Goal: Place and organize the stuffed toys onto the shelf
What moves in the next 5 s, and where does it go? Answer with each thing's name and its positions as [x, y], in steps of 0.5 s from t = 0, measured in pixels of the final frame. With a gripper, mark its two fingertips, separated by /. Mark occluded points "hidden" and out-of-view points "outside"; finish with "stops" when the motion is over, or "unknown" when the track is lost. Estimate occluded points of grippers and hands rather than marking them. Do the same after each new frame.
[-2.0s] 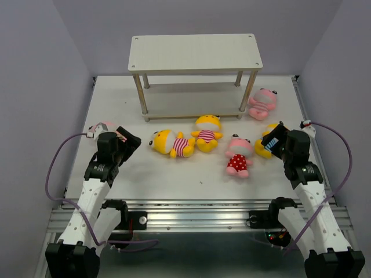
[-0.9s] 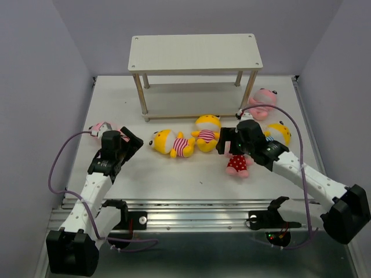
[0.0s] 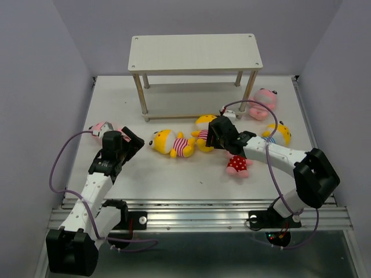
yellow plush with red stripes: [207, 133] [206, 133] [208, 126] [209, 118] [203, 105] [207, 103] [214, 100] [214, 99] [217, 97] stops
robot's right gripper: [208, 140]/[220, 142] [213, 142]/[214, 142] [216, 129]/[216, 129] [218, 116]/[218, 116] [213, 107]/[213, 107] [217, 103]/[217, 103] [223, 106]/[223, 106] [225, 107]/[225, 107] [229, 105]/[229, 105] [231, 105]/[231, 105] [228, 104]/[232, 105]

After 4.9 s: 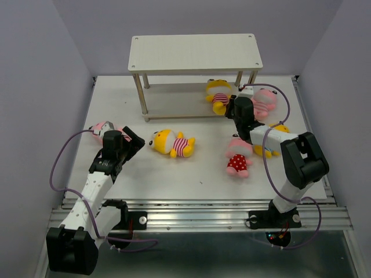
yellow plush with red stripes: [172, 144] [172, 144] [172, 144] [172, 144] [172, 144] [172, 144] [172, 144] [179, 138] [186, 119] [191, 107] [193, 105]
robot's left gripper: [129, 152]/[143, 140] [130, 152]/[143, 140] [143, 154]/[156, 143] [174, 156]/[190, 146] [176, 154]/[192, 144] [181, 153]/[194, 145] [184, 152]/[187, 151] [186, 147]/[186, 147] [188, 128]/[188, 128] [187, 121]/[187, 121] [188, 119]/[188, 119]
robot's right gripper: [228, 105]/[232, 105] [226, 100]/[237, 102] [227, 114]/[245, 115] [243, 129]/[262, 134] [252, 133]/[271, 140] [254, 135]/[274, 143] stops

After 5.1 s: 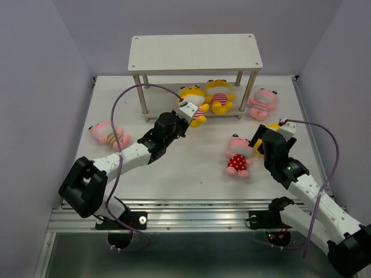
yellow plush with red stripes: [194, 105] [190, 106] [189, 102] [188, 99] [189, 96] [186, 96] [186, 96] [184, 95] [186, 96] stops
robot's left gripper: [188, 118]/[188, 118] [185, 116]/[185, 116] [184, 112]/[184, 112] [185, 109]/[185, 109] [185, 106]/[185, 106] [184, 104]/[186, 106] [182, 103]/[187, 106] [179, 104]/[183, 106] [186, 108]/[186, 108] [186, 112]/[186, 112] [182, 112]/[182, 112]

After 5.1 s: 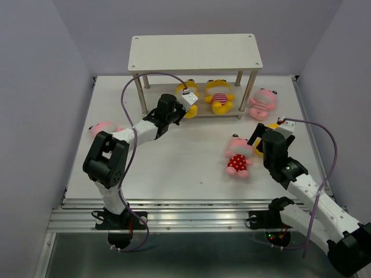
robot's left gripper: [182, 112]/[182, 112] [180, 108]/[184, 112] [177, 103]/[188, 113] [172, 102]/[188, 113] [157, 118]/[176, 117] [153, 136]/[170, 132] [158, 136]/[175, 133] [159, 135]/[176, 133] [160, 135]/[177, 133] [166, 136]/[182, 137] [181, 140]/[195, 143]
robot's right gripper: [255, 133]/[274, 140] [254, 133]/[274, 140] [254, 133]/[274, 140] [254, 134]/[273, 142] [257, 136]/[276, 146] [277, 134]/[292, 149] [274, 149]/[285, 163] [275, 151]/[284, 163] [273, 151]/[278, 157] [276, 145]/[276, 145] [275, 139]/[275, 139]

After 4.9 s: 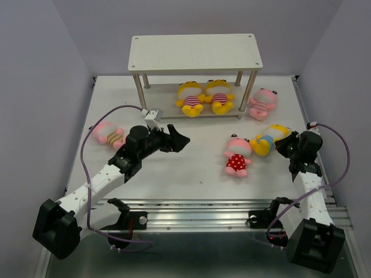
yellow plush with blue stripes: [270, 140] [267, 126] [252, 125] [234, 127] [230, 124] [230, 124] [227, 124] [210, 119] [190, 113] [174, 102] [166, 94]
robot's left gripper: [175, 137]/[189, 139] [195, 142]/[208, 145] [199, 141]/[211, 142] [212, 138]/[222, 134] [215, 138]/[223, 134] [217, 137]/[223, 134] [221, 136]/[221, 136] [205, 133]/[205, 133] [180, 129]/[180, 129] [166, 118]/[166, 118] [160, 109]/[160, 109]
robot's right gripper: [275, 141]/[275, 141] [274, 127]/[274, 127] [260, 126]/[260, 126] [241, 127]/[241, 127] [238, 123]/[238, 123] [237, 123]/[237, 123] [235, 124]/[235, 124] [232, 123]/[246, 123] [237, 123]/[251, 123] stops

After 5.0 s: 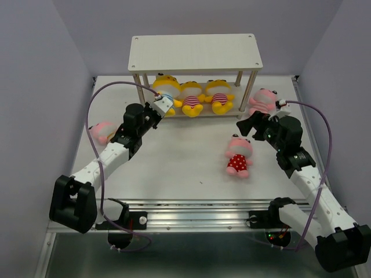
robot's left gripper: [160, 109]/[160, 109] [160, 105]/[160, 105] [160, 104]/[160, 104] [160, 103]/[160, 103] [160, 103]/[160, 103] [160, 103]/[160, 103] [158, 103]/[163, 106] [155, 100]/[167, 108] [152, 99]/[168, 108] [146, 102]/[166, 105] [167, 116]/[184, 120]
robot's right gripper: [236, 123]/[252, 125] [237, 122]/[254, 124] [238, 122]/[255, 124] [238, 122]/[255, 124] [239, 122]/[256, 124] [241, 121]/[258, 123] [241, 121]/[259, 123] [242, 120]/[259, 122] [242, 120]/[259, 122] [243, 124]/[260, 126] [243, 128]/[260, 130]

